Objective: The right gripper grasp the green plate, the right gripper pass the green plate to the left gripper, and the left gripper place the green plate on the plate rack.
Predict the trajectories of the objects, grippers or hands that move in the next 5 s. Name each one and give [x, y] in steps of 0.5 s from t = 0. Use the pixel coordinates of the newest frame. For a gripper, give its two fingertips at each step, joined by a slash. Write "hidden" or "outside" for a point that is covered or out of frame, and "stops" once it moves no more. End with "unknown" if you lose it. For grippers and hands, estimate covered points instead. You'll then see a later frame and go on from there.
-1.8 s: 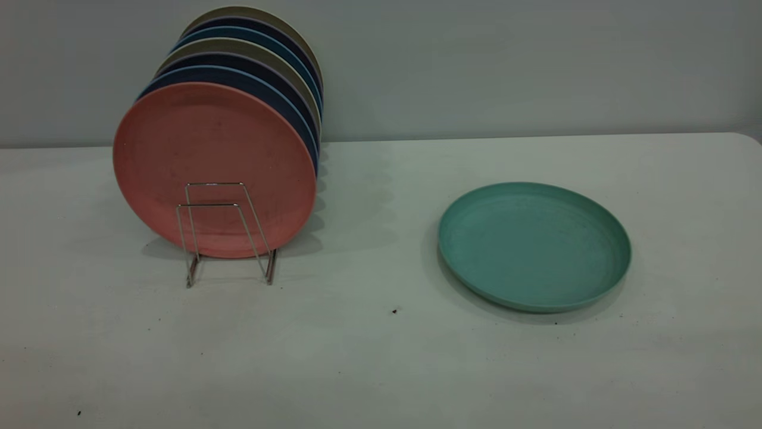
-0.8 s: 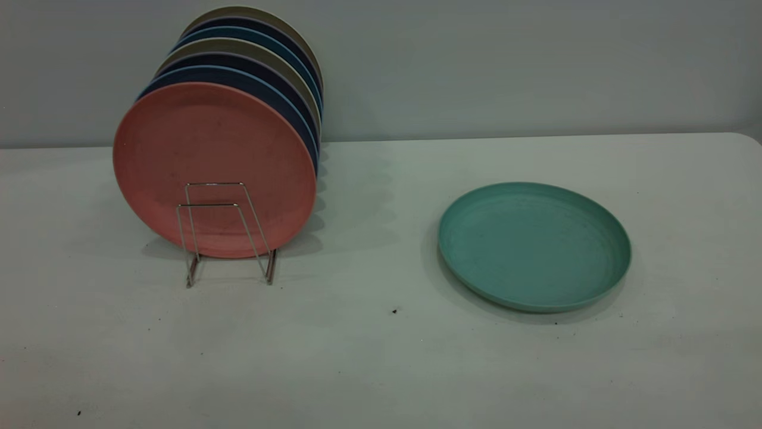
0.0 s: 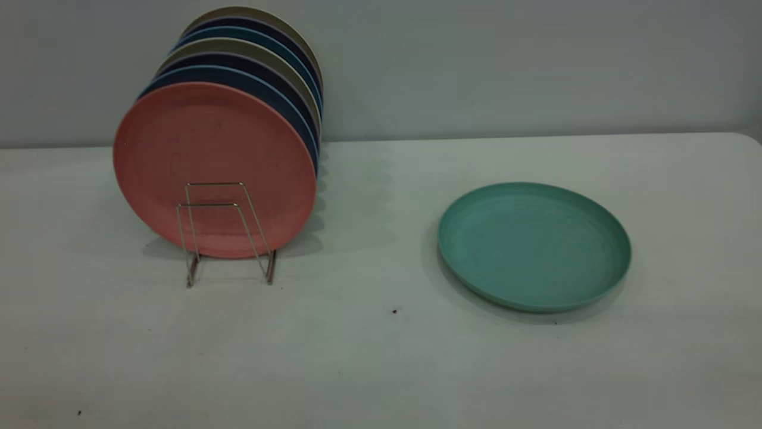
green plate: [535, 247] [535, 247] [535, 247] [535, 247] [535, 247] [535, 247] [532, 246] [529, 245] [532, 261] [532, 234] [493, 229]
robot's left gripper: outside outside outside outside outside outside outside outside outside outside/[13, 125] [125, 212]/[159, 179]
robot's right gripper: outside outside [688, 113]/[733, 127] [691, 190]/[726, 206] [651, 235]/[682, 252] [627, 244]/[656, 263] [611, 247]/[639, 264] [587, 252]/[611, 267] [605, 264]/[606, 264] [620, 212]/[620, 213] [583, 215]/[584, 215]

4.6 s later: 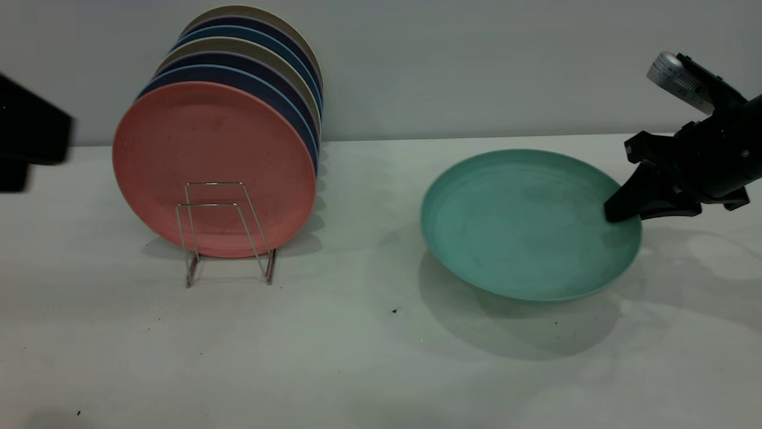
green plate: [531, 225] [483, 230] [393, 210] [324, 186] [281, 168] [272, 155] [235, 131] [164, 99] [153, 77] [162, 100] [172, 134]
robot's left gripper: [20, 164]/[56, 135] [141, 215]/[174, 182] [181, 193]/[211, 161] [197, 191]/[226, 159] [214, 167]/[221, 160] [210, 158]/[217, 153] [204, 83]/[207, 86] [149, 25]/[149, 34] [145, 8]/[144, 19] [154, 36]/[154, 45] [164, 70]/[164, 79]
robot's right gripper: [612, 213]/[613, 213] [570, 218]/[571, 219] [482, 197]/[483, 197] [413, 165]/[414, 165] [387, 145]/[393, 150] [420, 131]/[443, 150] [577, 145]/[602, 153] [608, 166]/[635, 170] stops

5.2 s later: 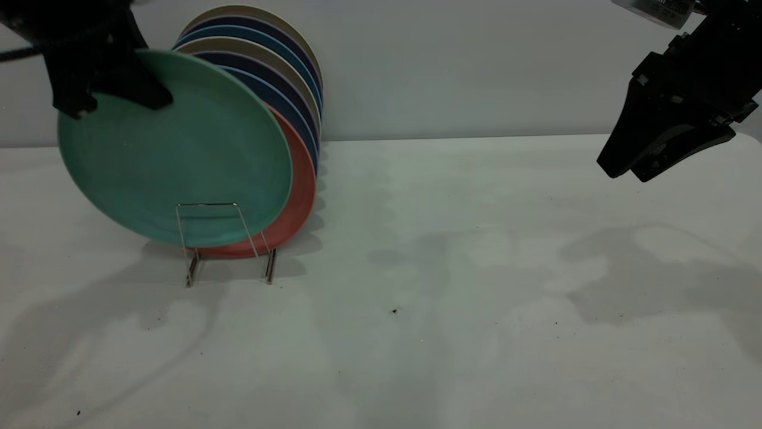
green plate: [175, 148] [193, 177] [201, 181] [221, 187] [210, 192] stops
robot's left gripper: [169, 89]/[169, 98] [177, 120]/[176, 131] [176, 107]/[175, 130] [142, 2]/[143, 28] [28, 9]/[52, 17] outside outside outside outside outside outside
robot's right gripper: [608, 166]/[635, 171] [608, 166]/[635, 170] [608, 165]/[635, 170] [608, 164]/[635, 168] [627, 173]/[657, 176] [721, 133]/outside outside outside outside outside outside

